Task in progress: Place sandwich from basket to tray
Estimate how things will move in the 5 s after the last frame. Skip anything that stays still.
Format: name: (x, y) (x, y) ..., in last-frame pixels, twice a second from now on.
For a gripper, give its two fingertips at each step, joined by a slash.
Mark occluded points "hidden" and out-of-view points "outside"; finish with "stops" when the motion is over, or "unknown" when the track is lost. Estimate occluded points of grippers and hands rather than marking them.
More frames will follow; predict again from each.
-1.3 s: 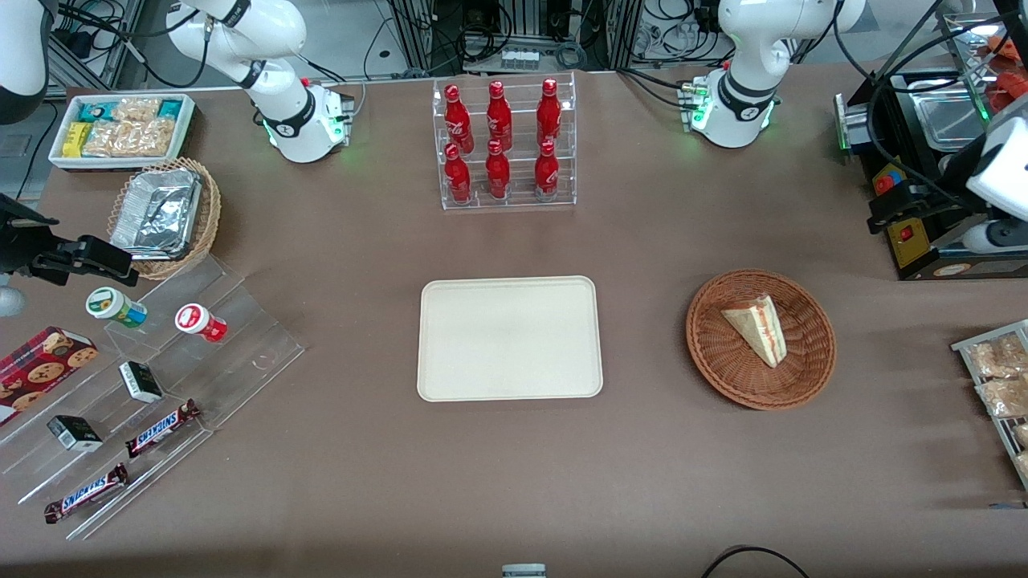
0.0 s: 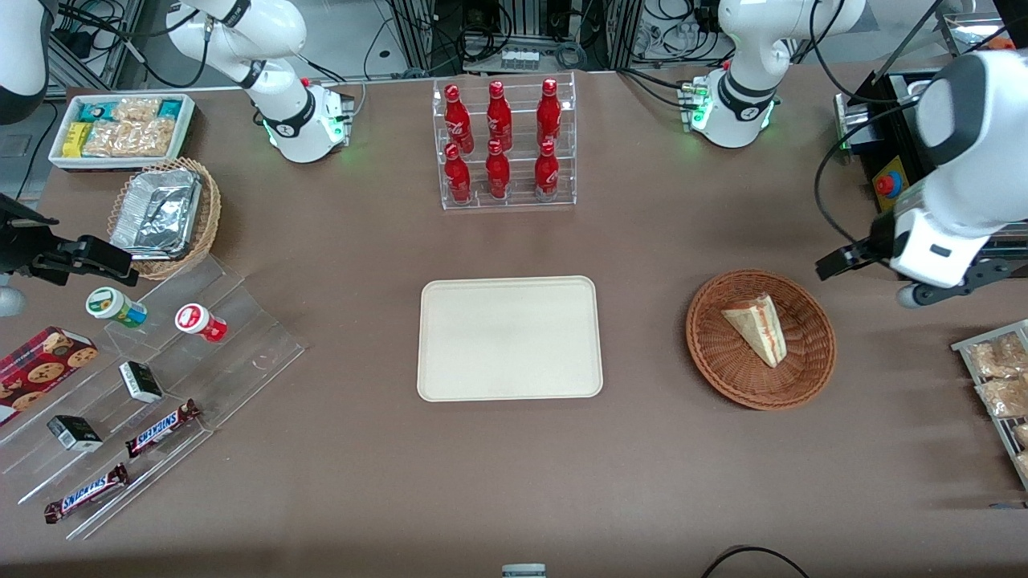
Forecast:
wrapped triangular sandwich: (758, 328) (758, 328) (758, 328) (758, 328) (758, 328) (762, 330) (766, 336) (721, 335) (618, 329) (575, 332) (549, 336)
gripper: (823, 274)/(873, 255) (783, 289)/(825, 266) (760, 302)/(799, 281) (744, 313)/(783, 294) (740, 318)/(770, 303) (748, 316)/(760, 310) (767, 314)/(775, 311) (720, 304)/(729, 303) (626, 294)/(634, 295) (566, 299)/(573, 300) (554, 311)/(562, 312)

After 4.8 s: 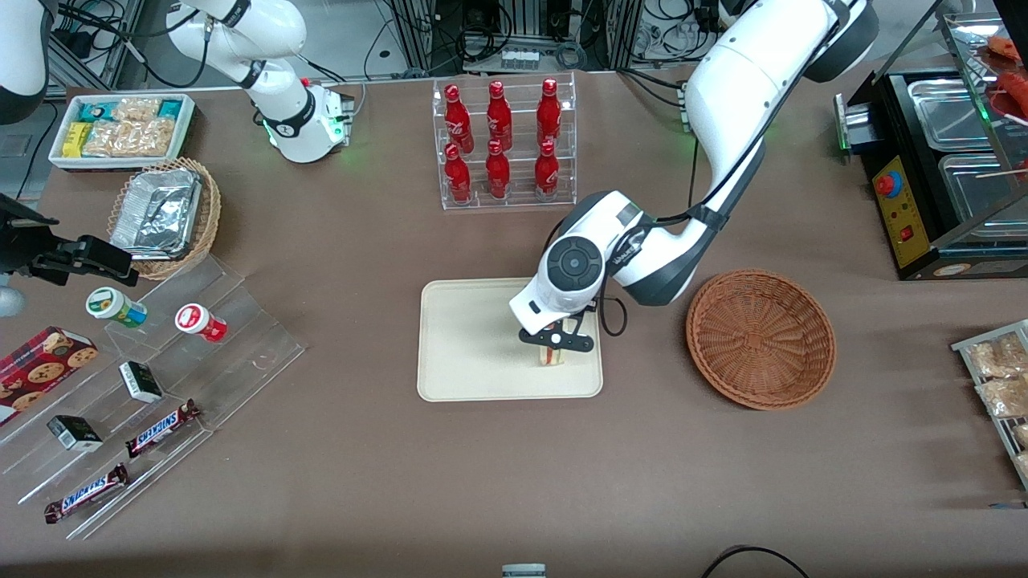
gripper: (554, 307)/(562, 308) (556, 316)/(564, 317) (550, 319)/(558, 320) (549, 321)/(560, 323) (537, 320)/(572, 325) (532, 323)/(575, 329) (552, 323)/(598, 325) (602, 337)/(652, 331) (714, 343)/(768, 340) (814, 301)/(874, 291) (856, 287)/(917, 272)

